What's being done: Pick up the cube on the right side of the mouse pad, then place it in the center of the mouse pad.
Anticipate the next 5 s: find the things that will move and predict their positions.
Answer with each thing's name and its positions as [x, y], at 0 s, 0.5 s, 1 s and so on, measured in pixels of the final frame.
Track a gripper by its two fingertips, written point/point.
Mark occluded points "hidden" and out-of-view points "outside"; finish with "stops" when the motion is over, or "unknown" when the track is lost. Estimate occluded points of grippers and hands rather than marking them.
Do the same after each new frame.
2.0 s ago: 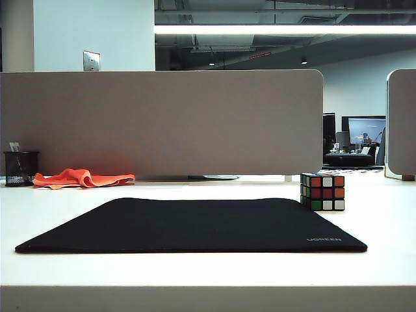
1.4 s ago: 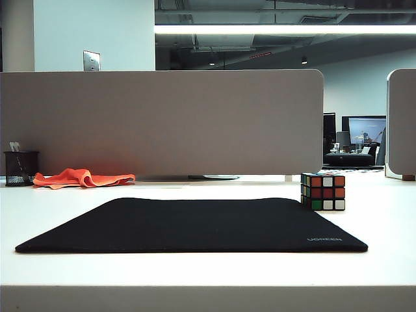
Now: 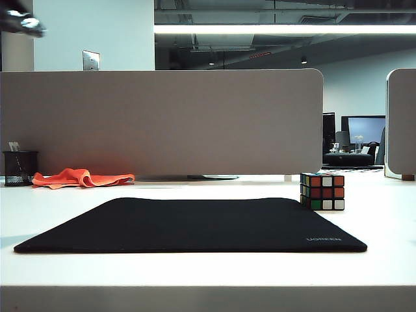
Rubik's cube: [323, 192] [323, 192] [323, 192] [323, 192] [323, 192] [323, 191] [323, 181] [323, 172] [300, 90] [238, 80] [214, 167]
robot's left gripper: [47, 36]/[49, 34] [62, 57]/[84, 37] [66, 72]/[89, 53] [66, 72]/[89, 53] [66, 72]/[89, 53] [65, 75]/[89, 56] stops
robot's right gripper: outside [320, 42]/[365, 54] [307, 124]/[352, 129] [303, 166]/[348, 169] [302, 180]/[347, 184] [298, 179]/[342, 184] [304, 180]/[338, 183] [306, 172]/[339, 175] [291, 66]/[321, 77] [225, 57]/[254, 72] [195, 156]/[226, 160]

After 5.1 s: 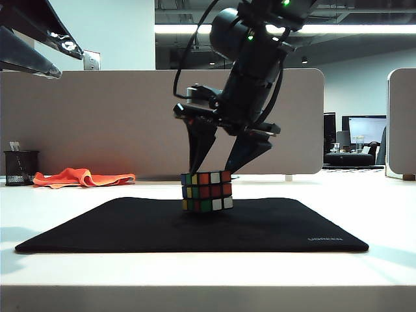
robot's left gripper: [64, 77]/[87, 59] [63, 79]/[87, 61] [64, 79]/[86, 61] [55, 53]/[58, 50] outside/[3, 6] outside outside outside outside outside outside
robot's right gripper: [188, 176]/[220, 178] [186, 156]/[230, 161] [313, 52]/[324, 53] [397, 1]/[398, 1] outside outside outside outside outside outside outside

